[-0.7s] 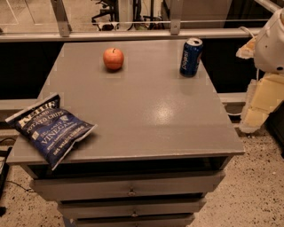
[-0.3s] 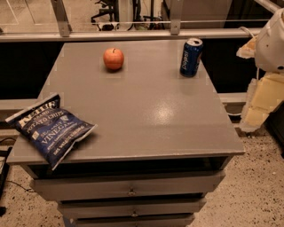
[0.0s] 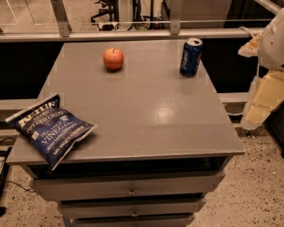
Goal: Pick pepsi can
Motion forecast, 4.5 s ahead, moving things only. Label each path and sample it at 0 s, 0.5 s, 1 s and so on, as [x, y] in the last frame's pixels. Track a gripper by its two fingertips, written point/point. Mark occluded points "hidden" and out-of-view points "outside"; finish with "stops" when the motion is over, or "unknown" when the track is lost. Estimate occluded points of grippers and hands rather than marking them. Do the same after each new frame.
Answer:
robot gripper: [248, 126]/[241, 52] [247, 102]/[242, 43] [238, 86]/[241, 39] [224, 76]/[237, 38] [210, 70]/[229, 39] [199, 67]/[218, 38] [195, 68]/[211, 42] [187, 69]/[204, 46] [185, 65]/[200, 47] [186, 60]/[198, 47]

